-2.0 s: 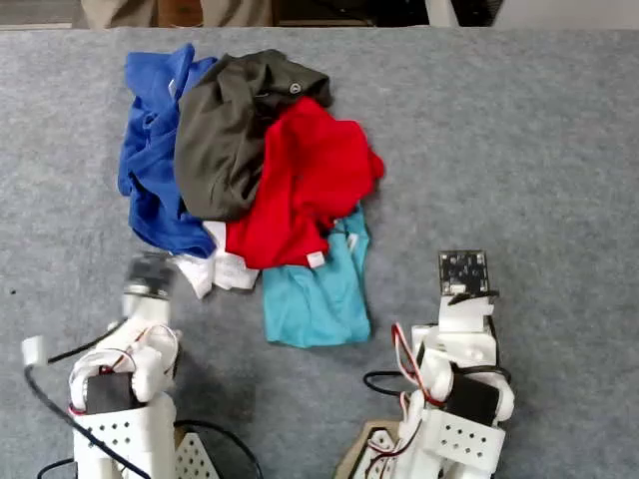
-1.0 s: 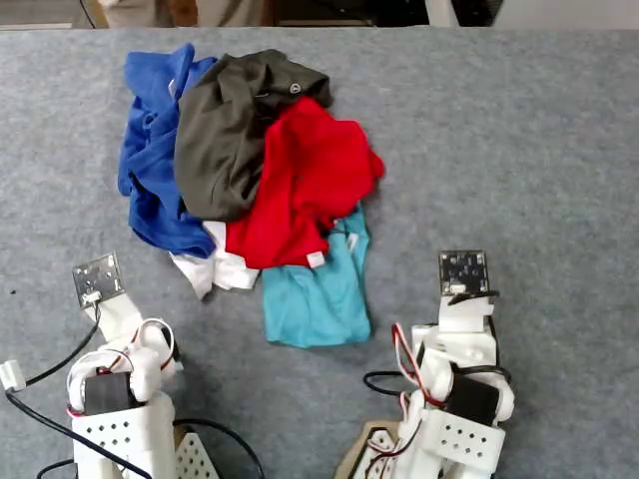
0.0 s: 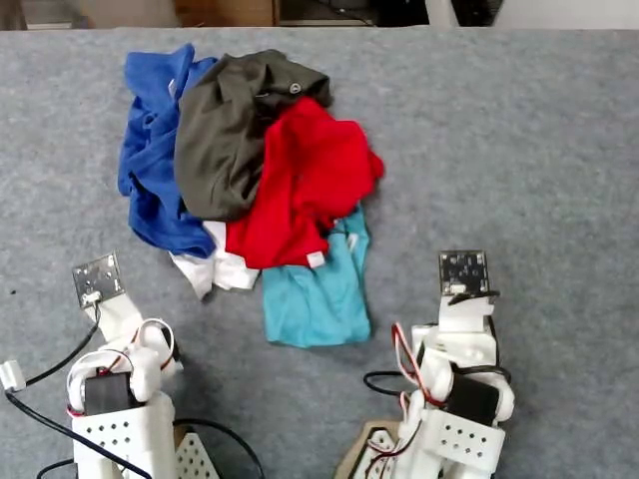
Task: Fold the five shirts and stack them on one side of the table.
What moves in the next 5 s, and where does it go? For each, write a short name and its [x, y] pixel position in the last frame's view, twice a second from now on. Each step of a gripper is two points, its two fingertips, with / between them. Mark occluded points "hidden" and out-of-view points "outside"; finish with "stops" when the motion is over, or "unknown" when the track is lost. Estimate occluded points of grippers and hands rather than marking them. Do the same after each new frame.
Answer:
left gripper: [152, 343]/[158, 340] [152, 343]/[158, 340] [152, 343]/[158, 340] [152, 343]/[158, 340] [152, 343]/[158, 340] [152, 343]/[158, 340] [152, 343]/[158, 340] [152, 343]/[158, 340] [152, 343]/[158, 340] [151, 311]/[157, 308] [143, 259]/[149, 257]

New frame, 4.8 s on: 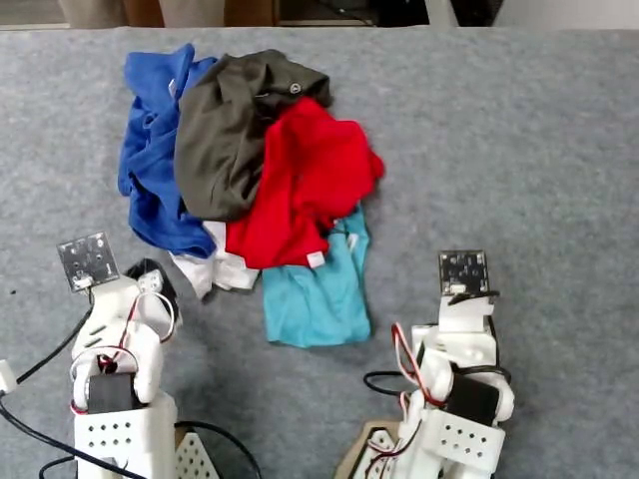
left gripper: [146, 264]/[152, 261] [139, 252]/[145, 249] [132, 240]/[138, 237] [99, 210]/[105, 209] [42, 178]/[49, 178] [14, 142]/[22, 141] [47, 82]/[54, 79] [80, 22]/[87, 18] [132, 57]/[138, 55] [145, 52]/[151, 51] [126, 68]/[131, 66]

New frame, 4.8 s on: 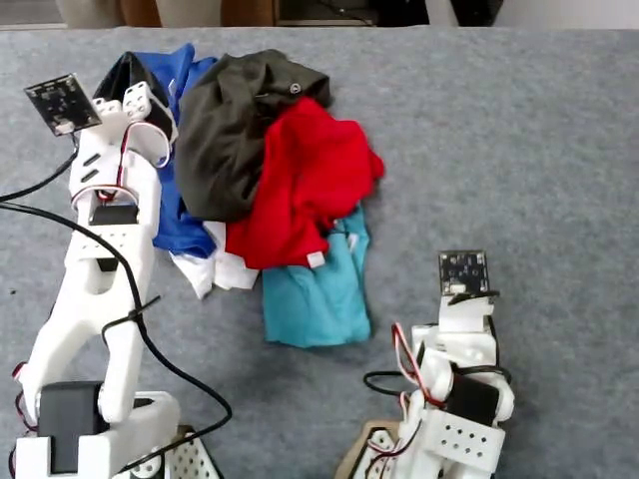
left gripper: [126, 53]/[131, 52] [126, 90]/[131, 87] [126, 127]/[132, 123] [121, 201]/[127, 197] [105, 225]/[111, 221] [99, 226]/[105, 222] [98, 228]/[104, 224] [97, 231]/[103, 227] [96, 234]/[102, 230] [96, 238]/[102, 235] [96, 243]/[102, 241]
right gripper: [442, 339]/[448, 339] [442, 339]/[448, 339] [442, 339]/[448, 339] [444, 327]/[450, 327] [485, 259]/[492, 259] [468, 310]/[474, 306] [468, 302]/[474, 298] [467, 294]/[473, 290] [466, 286]/[472, 282] [483, 302]/[489, 298] [500, 318]/[506, 314]

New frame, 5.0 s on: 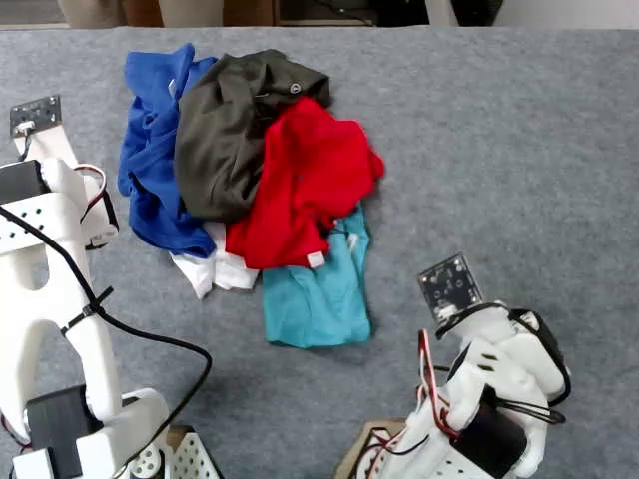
red shirt: [304, 186] [304, 186] [304, 186] [304, 186] [304, 186] [304, 186] [304, 186] [304, 186] [304, 186] [304, 186] [324, 177]
left gripper: [96, 243]/[102, 241] [95, 243]/[101, 241] [94, 243]/[100, 241] [94, 243]/[100, 241] [94, 243]/[100, 241] [94, 243]/[100, 241] [92, 242]/[98, 239] [89, 239]/[95, 236] [90, 221]/[97, 217] [86, 248]/[93, 244] [99, 236]/[106, 233]
right gripper: [500, 318]/[506, 314] [513, 336]/[519, 332] [526, 354]/[532, 349] [533, 358]/[538, 353] [531, 343]/[536, 338] [542, 280]/[549, 277] [480, 227]/[496, 221] [374, 188]/[405, 172] [290, 168]/[321, 150] [282, 183]/[298, 175] [326, 148]/[334, 144]

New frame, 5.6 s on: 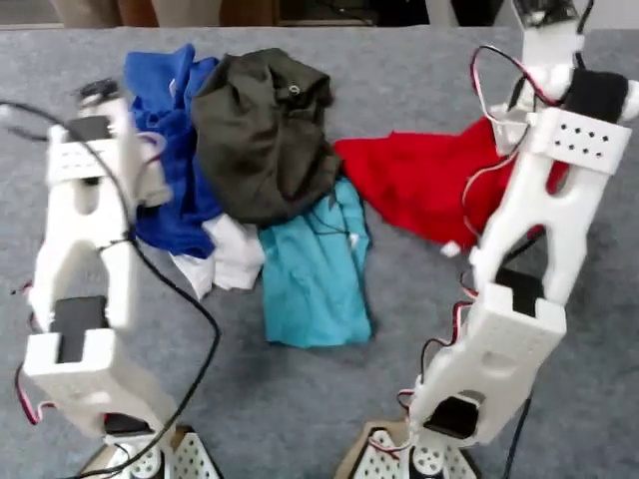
red shirt: [454, 182] [463, 185] [462, 185] [455, 184] [437, 181] [418, 179] [413, 179] [408, 179] [354, 180] [266, 180] [287, 187]
dark olive shirt: [266, 137] [266, 137] [235, 127] [129, 156] [54, 198] [29, 222] [22, 222] [15, 229] [11, 238] [10, 244] [11, 247]
royal blue shirt: [169, 150] [168, 150] [143, 137] [93, 113] [69, 106] [68, 111] [68, 112] [50, 132] [38, 151] [38, 161] [38, 161]
turquoise shirt: [315, 265] [315, 265] [258, 238] [99, 258] hidden hidden hidden hidden hidden hidden hidden
white shirt: [218, 244] [218, 244] [176, 233] [106, 178] [68, 154] [54, 165] [50, 165] hidden hidden hidden hidden
left gripper: [143, 218]/[150, 215] [250, 226]/[257, 225] [189, 205]/[196, 203] outside outside outside [112, 153]/[118, 149] [50, 180]/[56, 176] [5, 206]/[9, 201] [0, 220]/[1, 215] outside
right gripper: [504, 145]/[511, 144] [527, 153]/[534, 152] [524, 152]/[531, 151] [510, 149]/[517, 147] [473, 142]/[480, 140] [432, 136]/[439, 133] [423, 136]/[430, 133] [416, 137]/[423, 134] [366, 145]/[372, 140] [285, 158]/[291, 152] [323, 155]/[329, 151]

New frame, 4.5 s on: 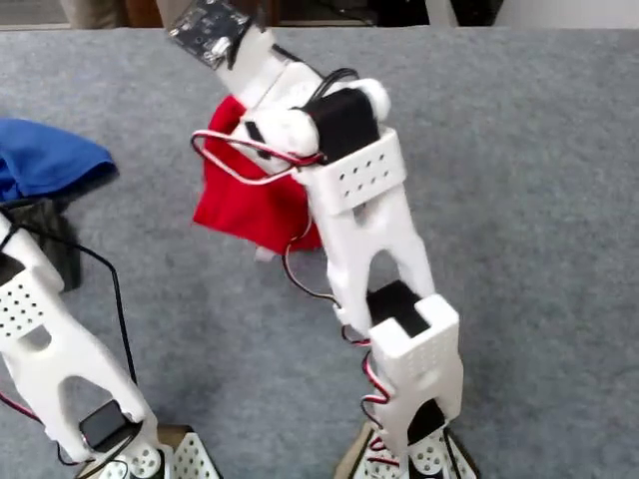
red shirt: [266, 180] [287, 187] [309, 194] [307, 194] [302, 194] [307, 194] [313, 194] [317, 188] [318, 172] [317, 160] [310, 164]
dark olive shirt: [10, 244] [11, 247] [12, 249] [18, 245] [50, 210] [52, 206] [55, 203] stops
royal blue shirt: [38, 161] [38, 161] [38, 161] [38, 159] [47, 149] stops
left gripper: [0, 220]/[1, 215] outside outside outside [30, 231]/[37, 226] [65, 208]/[88, 196] [99, 186]/[139, 166] [131, 165]/[173, 144] [160, 147]/[182, 134] [181, 128]/[189, 120] [169, 111]/[184, 83]
right gripper: [285, 158]/[291, 152] [323, 155]/[329, 151] [361, 153]/[367, 150] [356, 154]/[362, 150] [345, 156]/[351, 152] [358, 149]/[364, 145] [370, 142]/[377, 139] [392, 135]/[399, 133] [430, 129]/[437, 128] [444, 131]/[454, 127] [361, 162]/[390, 143]

